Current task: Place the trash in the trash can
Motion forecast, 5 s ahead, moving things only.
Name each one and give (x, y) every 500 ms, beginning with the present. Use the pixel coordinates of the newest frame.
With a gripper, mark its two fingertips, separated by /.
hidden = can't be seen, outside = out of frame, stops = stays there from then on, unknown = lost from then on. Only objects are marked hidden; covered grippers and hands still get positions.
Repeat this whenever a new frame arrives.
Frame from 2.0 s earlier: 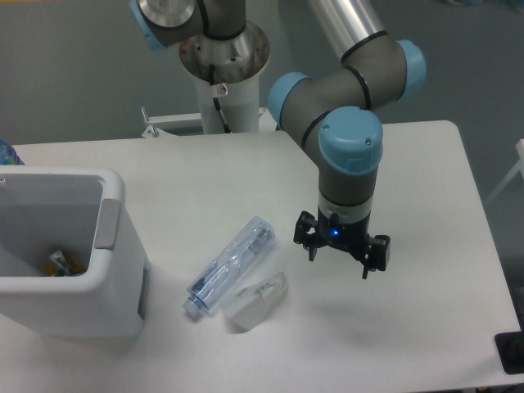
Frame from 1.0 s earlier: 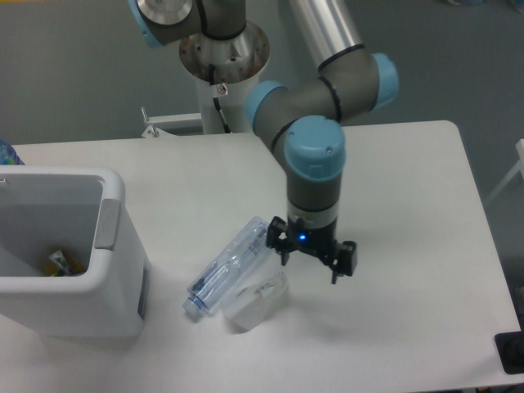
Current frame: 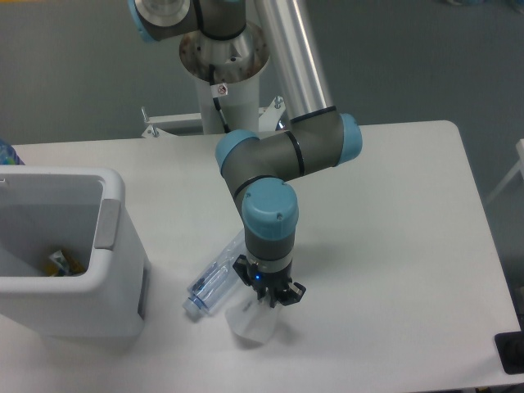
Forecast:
crumpled white wrapper: (255, 318) (259, 332) (211, 322) (75, 257) (34, 258) (70, 263) stops
gripper: (269, 300)/(269, 300) (272, 310)/(272, 310) (225, 291)/(225, 291) (96, 228)/(96, 228) (58, 232)/(29, 209) (84, 245)/(31, 202) (174, 307)/(115, 265) (252, 329)/(200, 298) (255, 309)/(208, 285) (231, 303)/(190, 280) (229, 304)/(189, 281)

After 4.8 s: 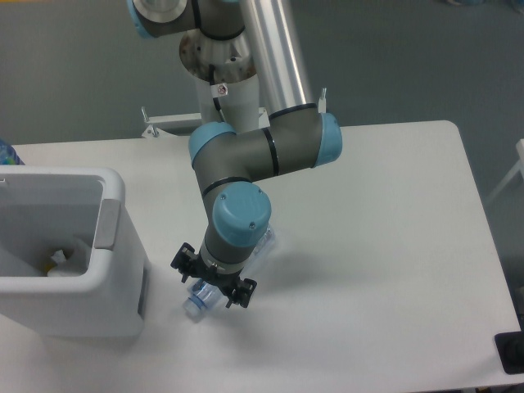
clear plastic bottle: (231, 267) (231, 267) (231, 267) (231, 267) (231, 267) (244, 279) (260, 295) (271, 301) (204, 236) (46, 187) (35, 214)
gripper: (229, 303)/(188, 280) (226, 304)/(186, 281) (226, 304)/(187, 281) (226, 304)/(187, 281) (230, 304)/(192, 281) (216, 302)/(202, 294) (243, 316)/(239, 313) (270, 317)/(265, 315) (199, 250)/(190, 246) (13, 184)/(2, 175) outside

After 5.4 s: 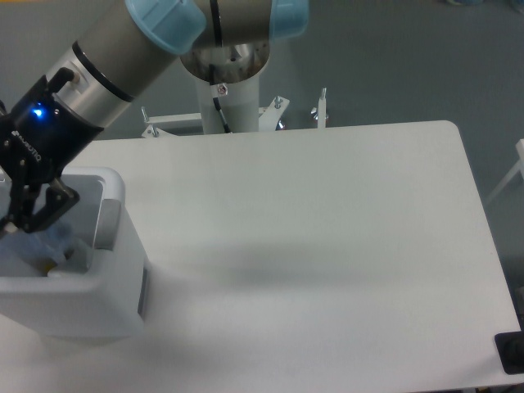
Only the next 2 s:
clear plastic bottle: (26, 236) (38, 238) stops
gripper: outside (77, 253)/(18, 199) (313, 285)/(255, 255) (371, 288)/(319, 272) (381, 274)/(333, 256)

